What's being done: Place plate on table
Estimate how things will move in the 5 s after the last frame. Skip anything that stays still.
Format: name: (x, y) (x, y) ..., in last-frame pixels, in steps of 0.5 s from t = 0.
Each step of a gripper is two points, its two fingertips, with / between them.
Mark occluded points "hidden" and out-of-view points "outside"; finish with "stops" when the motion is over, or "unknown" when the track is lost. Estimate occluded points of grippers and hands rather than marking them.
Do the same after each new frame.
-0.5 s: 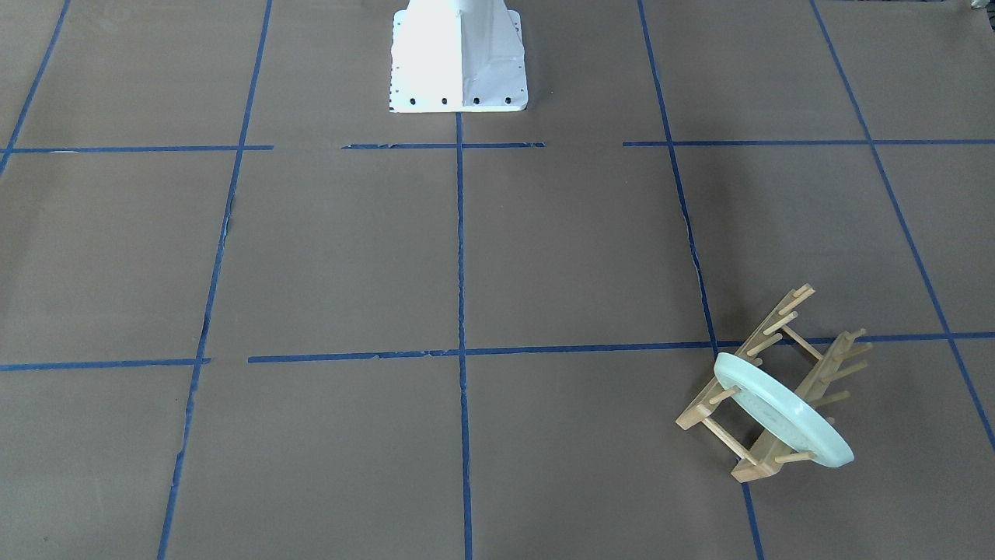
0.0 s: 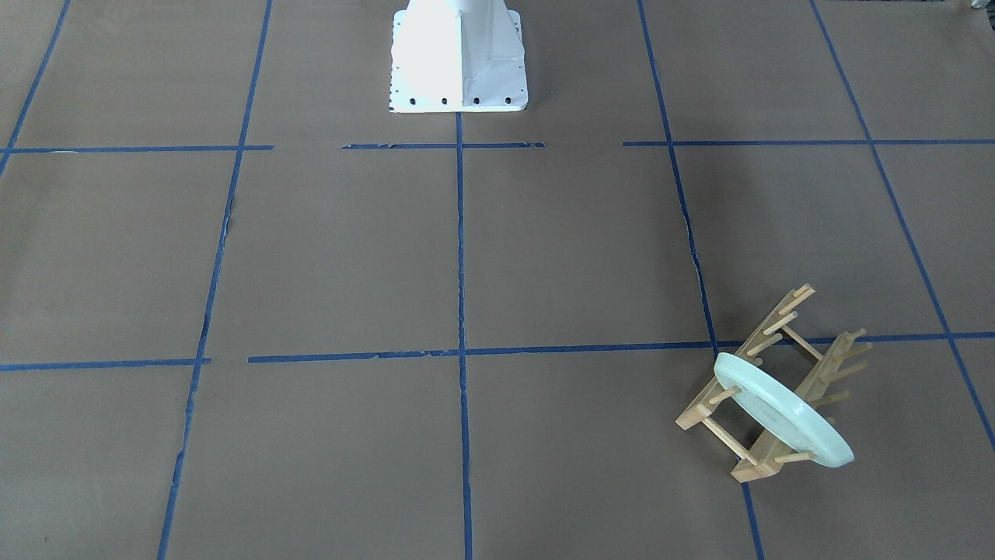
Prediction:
pale mint plate: (784, 409) (784, 409) (784, 409) (785, 409) (791, 409) (798, 409) (782, 396) (697, 342) (633, 297) (614, 272) (595, 247)
robot's left gripper: outside outside outside/(961, 313) (890, 343)/(878, 354) (818, 400)/(835, 433) (813, 424)/(824, 445) (848, 418)/(848, 418) (795, 349)/(795, 350) (595, 323)/(594, 323) (555, 278)/(554, 279) (556, 259)/(543, 266)

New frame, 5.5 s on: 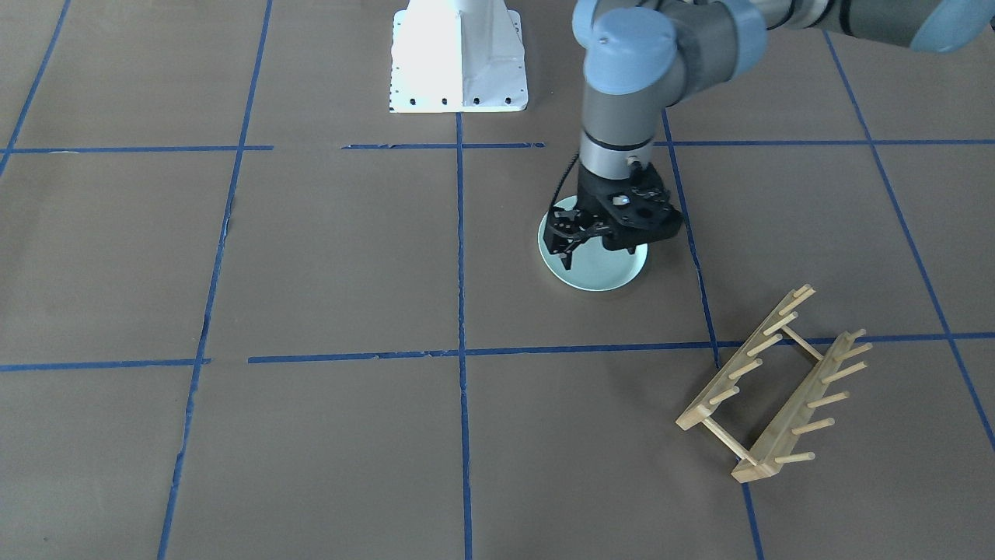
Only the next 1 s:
robot's left gripper: (629, 252)/(571, 265) (895, 284)/(825, 277) outside

